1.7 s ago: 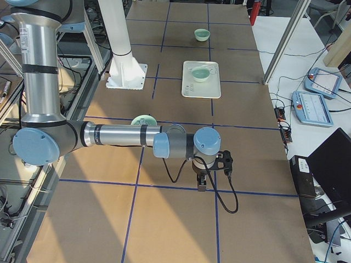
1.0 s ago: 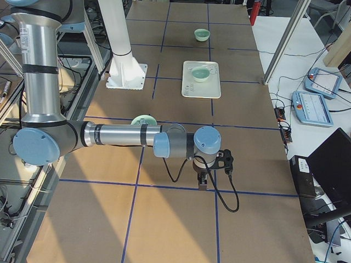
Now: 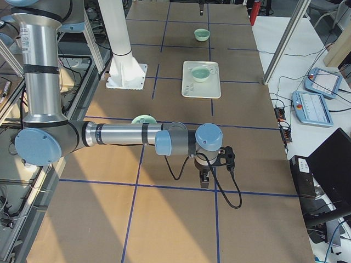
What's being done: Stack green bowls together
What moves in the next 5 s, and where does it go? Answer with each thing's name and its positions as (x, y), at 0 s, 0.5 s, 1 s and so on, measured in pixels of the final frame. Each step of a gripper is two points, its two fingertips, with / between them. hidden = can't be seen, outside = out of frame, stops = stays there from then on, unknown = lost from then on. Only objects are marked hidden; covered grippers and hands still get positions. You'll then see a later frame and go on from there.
light green bowl: (202, 35) (202, 35) (202, 35) (202, 34) (204, 33) (205, 31) (210, 27) (212, 27) (213, 27) (211, 36) (206, 49)
left gripper (near arm): (204, 187)/(204, 182) (207, 185)/(207, 180) (210, 182)/(210, 177) (212, 178)/(212, 173) (211, 171)/(211, 166) (211, 163)/(211, 159) (206, 164)/(206, 159) (204, 162)/(204, 158) (203, 160)/(203, 156) (204, 156)/(204, 153) (207, 152)/(207, 149)
right gripper (far arm): (201, 15)/(201, 13) (202, 22)/(202, 19) (202, 29)/(202, 26) (203, 32)/(203, 29) (203, 30)/(203, 27) (204, 28)/(204, 25) (208, 24)/(208, 22) (210, 24)/(210, 21) (210, 24)/(210, 22) (207, 33)/(207, 30) (203, 46)/(203, 44)

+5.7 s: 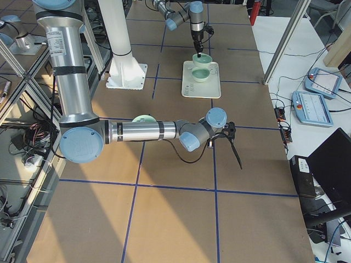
light green bowl: (202, 60) (201, 66) (200, 71) hidden hidden hidden hidden hidden hidden hidden hidden
left gripper (near arm): (210, 147)/(210, 144) (211, 145)/(211, 143) (212, 144)/(212, 141) (211, 128)/(211, 126) (210, 107)/(210, 105) (208, 86)/(208, 84) (206, 78)/(206, 76) (204, 78)/(204, 75) (203, 78)/(203, 75) (205, 91)/(205, 87) (207, 103)/(207, 100)
right gripper (far arm): (199, 58)/(199, 55) (200, 61)/(199, 58) (200, 64)/(200, 62) (203, 57)/(203, 54) (207, 45)/(207, 42) (212, 34)/(212, 31) (214, 28)/(214, 25) (214, 27)/(214, 24) (214, 25)/(214, 22) (213, 19)/(213, 16) (212, 13)/(212, 11)

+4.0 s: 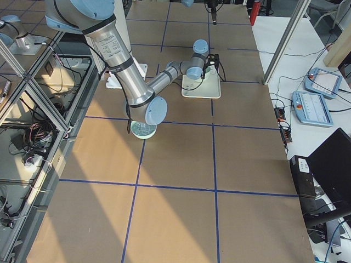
left gripper (near arm): (202, 77)/(202, 75) (205, 90)/(205, 87) (207, 102)/(207, 99) (209, 117)/(208, 114) (206, 144)/(205, 140) (204, 171)/(203, 167) (202, 191)/(201, 186) (201, 194)/(200, 189) stops
right gripper (far arm): (214, 25)/(214, 22) (213, 19)/(213, 17) (212, 13)/(212, 11) (211, 8)/(211, 6) outside outside outside outside outside outside outside

